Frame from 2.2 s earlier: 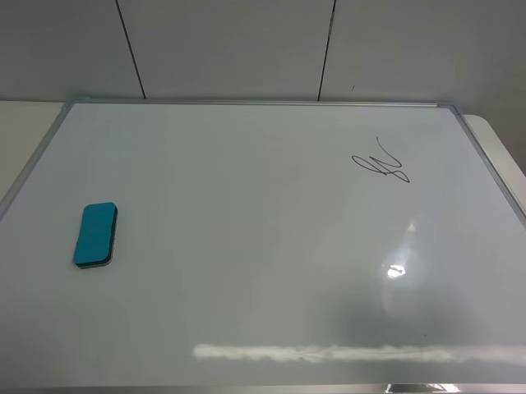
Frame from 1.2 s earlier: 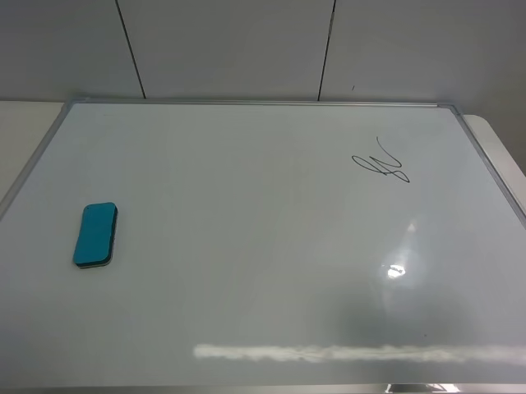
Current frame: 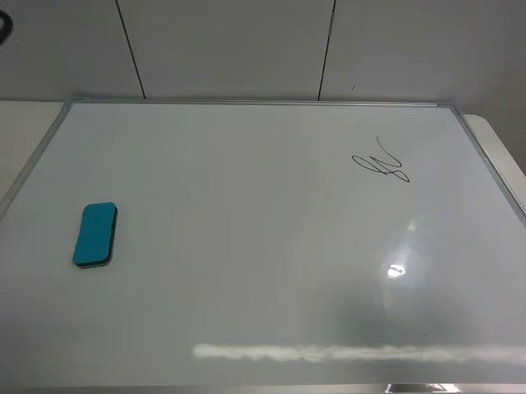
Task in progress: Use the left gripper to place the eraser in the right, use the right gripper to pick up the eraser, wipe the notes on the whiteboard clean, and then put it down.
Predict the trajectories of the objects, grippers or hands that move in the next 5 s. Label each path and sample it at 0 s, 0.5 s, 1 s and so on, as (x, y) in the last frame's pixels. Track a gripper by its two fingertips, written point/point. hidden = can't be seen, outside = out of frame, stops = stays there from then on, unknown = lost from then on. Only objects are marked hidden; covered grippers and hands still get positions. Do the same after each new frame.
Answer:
teal whiteboard eraser: (95, 235) (95, 235) (95, 235) (95, 235) (109, 231) (169, 222) (229, 213) (288, 211) (342, 219) (372, 224) (374, 224)
left gripper: outside (49, 196)/(55, 194) (75, 223)/(81, 222) (81, 236)/(87, 234) (95, 233)/(101, 231) (155, 222)/(161, 221) (215, 210)/(221, 210) (274, 207)/(280, 208) (328, 215)/(334, 216) (358, 220)/(364, 221) (350, 197)/(364, 201)

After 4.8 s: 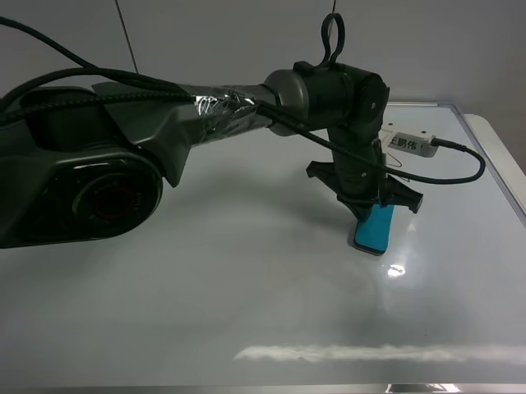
left gripper: (360, 220)/(366, 221) (336, 162)/(362, 171) (311, 103)/(358, 120) (288, 48)/(354, 72) outside outside outside outside outside outside outside

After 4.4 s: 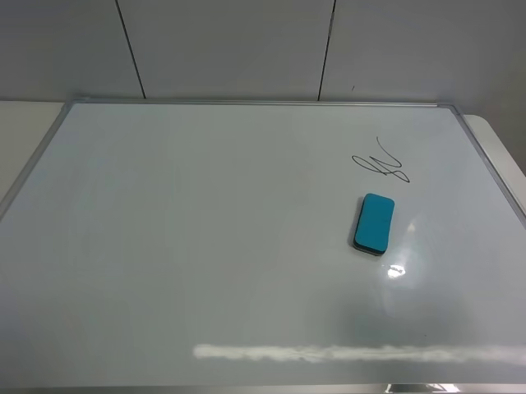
right gripper: outside outside outside outside (469, 212)/(524, 250) (417, 141)/(514, 174) (399, 141)/(490, 176) (382, 141)/(466, 177) (366, 145)/(445, 182) (357, 166)/(430, 198) (348, 187)/(416, 214)

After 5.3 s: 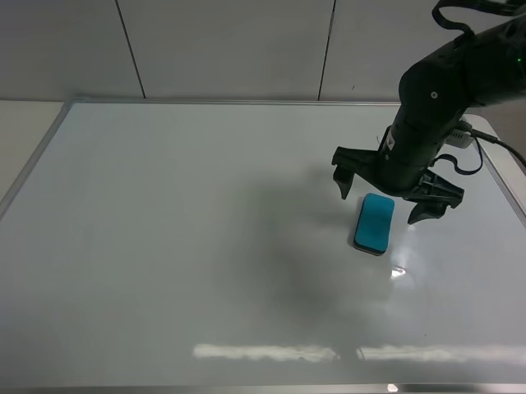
teal whiteboard eraser: (374, 224) (374, 224) (374, 224) (372, 223) (365, 220) (362, 219) (371, 214) (383, 206) (403, 193) (425, 179) (404, 179)
right gripper: (344, 199)/(408, 223) (338, 204)/(401, 228) (333, 210)/(394, 233) (332, 214)/(387, 234) (339, 217)/(378, 231) (343, 220)/(374, 231) (352, 217)/(385, 223) (368, 212)/(400, 208) (389, 200)/(421, 194) (411, 185)/(443, 180) (392, 185)/(420, 182)

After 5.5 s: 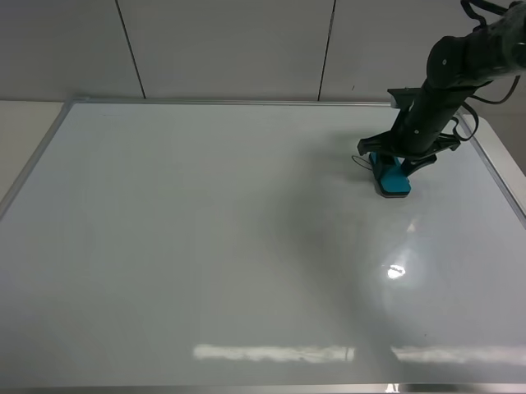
teal whiteboard eraser: (390, 173) (411, 166) (373, 167) (360, 164) (392, 157) (369, 159) (348, 158) (388, 152) (366, 155) (326, 157) (332, 157)
right gripper: (379, 179)/(405, 176) (399, 171)/(426, 172) (362, 172)/(388, 172) (349, 169)/(376, 168) (380, 161)/(407, 162) (359, 162)/(384, 163) (337, 162)/(363, 161) (377, 157)/(403, 157) (355, 161)/(381, 159) (315, 163)/(342, 160) (322, 162)/(347, 159)

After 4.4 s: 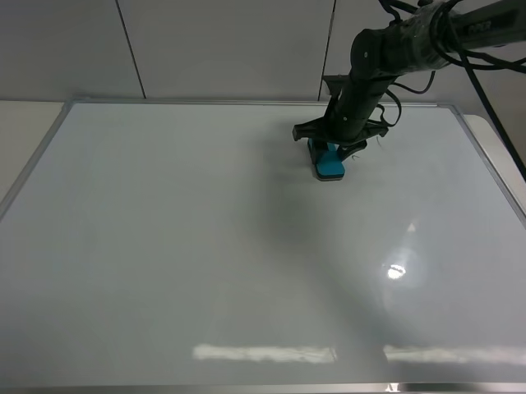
teal whiteboard eraser: (325, 158) (331, 157) (336, 156) (353, 161) (401, 183) (448, 204) (470, 218) (466, 225) (464, 228) stops
right gripper: (315, 163)/(341, 160) (321, 162)/(347, 159) (327, 161)/(352, 158) (344, 167)/(369, 164) (389, 190)/(416, 186) (435, 213)/(462, 208) (453, 226)/(485, 222) (441, 230)/(483, 227) (431, 231)/(488, 228) outside outside

